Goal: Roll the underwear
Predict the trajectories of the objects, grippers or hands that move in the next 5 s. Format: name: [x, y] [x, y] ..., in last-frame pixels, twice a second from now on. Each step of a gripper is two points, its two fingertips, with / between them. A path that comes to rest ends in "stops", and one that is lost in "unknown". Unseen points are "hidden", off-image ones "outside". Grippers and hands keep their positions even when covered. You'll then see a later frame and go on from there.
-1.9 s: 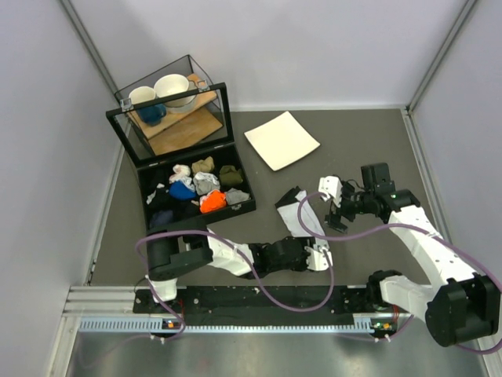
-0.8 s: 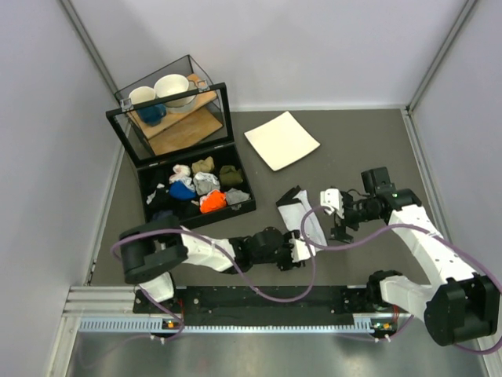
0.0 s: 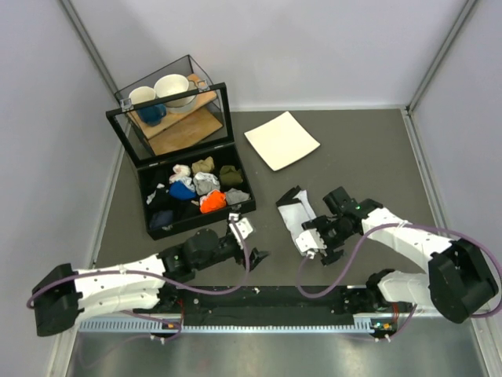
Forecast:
robot's left gripper: [255, 227]/[270, 251] [255, 235]/[268, 259] [275, 254]/[277, 282] [298, 244]/[302, 268] [305, 244]/[309, 262] [311, 257]/[311, 257] [308, 245]/[308, 245] [306, 243]/[306, 243] [306, 242]/[306, 242] [292, 236]/[296, 239] [278, 247]/[282, 260]
robot's right gripper: [323, 257]/[311, 235] [320, 252]/[315, 243] [315, 247]/[314, 244] [315, 254]/[313, 251] [316, 256]/[314, 254] [318, 256]/[315, 250] [328, 234]/[326, 221] [321, 254]/[316, 243] [318, 255]/[312, 244] [315, 252]/[310, 243] [311, 247]/[309, 244]

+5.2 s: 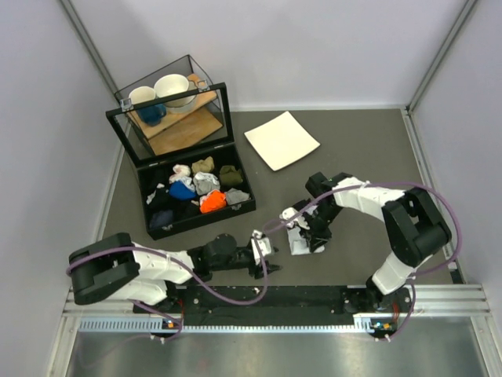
grey underwear with black waistband: [304, 229] [305, 240] [307, 243] [308, 243] [308, 242] [306, 240] [305, 242] [307, 251] [309, 253] [310, 252] [312, 250]
robot's left gripper: [279, 251]/[283, 267] [301, 259]/[301, 276] [305, 264]/[305, 264] [304, 259]/[304, 259] [303, 254]/[303, 254] [302, 252]/[302, 252] [284, 235]/[288, 239] [264, 233]/[278, 256] [285, 248]/[289, 274] [304, 260]/[304, 262] [305, 253]/[305, 253]
robot's right gripper: [310, 251]/[309, 248] [314, 264]/[313, 262] [316, 264]/[314, 261] [325, 236]/[324, 225] [322, 258]/[316, 245] [317, 257]/[310, 244] [312, 249]/[310, 245] [315, 259]/[314, 256] [316, 256]/[315, 254] [316, 256]/[315, 253] [325, 233]/[323, 222]

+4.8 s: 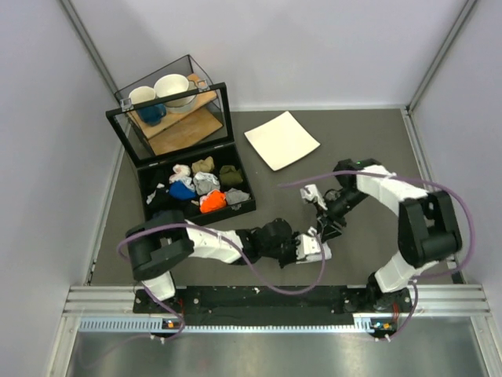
grey underwear with black waistband: [312, 251] [311, 248] [308, 246] [304, 243] [297, 245] [299, 246] [300, 247] [298, 247] [289, 234] [248, 187] [224, 159]
robot's left gripper: [305, 258]/[305, 258] [304, 250]/[304, 250] [303, 246]/[303, 246] [297, 240]/[297, 240] [288, 242]/[288, 242] [278, 241]/[289, 250] [293, 243]/[302, 253] [299, 248]/[299, 249] [288, 240]/[290, 242] [236, 179]/[239, 180] [219, 160]/[221, 160]
robot's right gripper: [320, 241]/[318, 233] [327, 255]/[321, 239] [322, 255]/[314, 239] [313, 244]/[311, 239] [305, 246]/[302, 241] [308, 249]/[306, 244] [309, 249]/[306, 245] [310, 249]/[307, 244] [322, 223]/[321, 209] [324, 223]/[326, 210] [324, 224]/[325, 211]

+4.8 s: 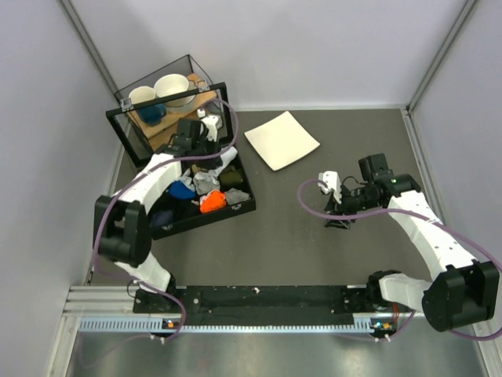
robot's left gripper: [218, 163]/[221, 163] [220, 160]/[222, 160] [221, 154]/[223, 155] [220, 154]/[222, 155] [221, 155]/[223, 157] [219, 155]/[225, 158] [214, 152]/[225, 157] [217, 155]/[220, 157] [218, 158]/[220, 160] stops

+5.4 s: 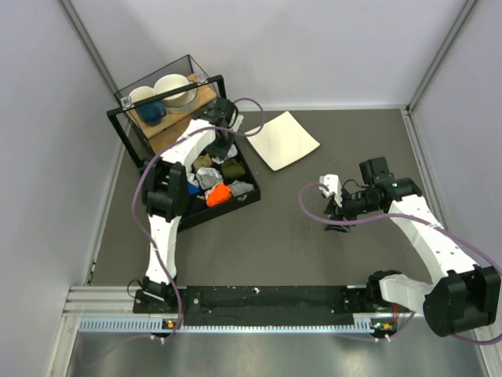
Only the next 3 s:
robot's left gripper: [215, 158]/[220, 161] [218, 154]/[226, 158] [221, 151]/[226, 153] [220, 158]/[224, 160] [214, 142]/[233, 150] [183, 164]/[210, 179] [159, 191]/[187, 204]
robot's right gripper: [324, 227]/[325, 213] [324, 228]/[325, 213] [324, 228]/[325, 213] [324, 228]/[325, 213] [326, 227]/[327, 213] [337, 177]/[358, 154] [350, 150]/[381, 139]

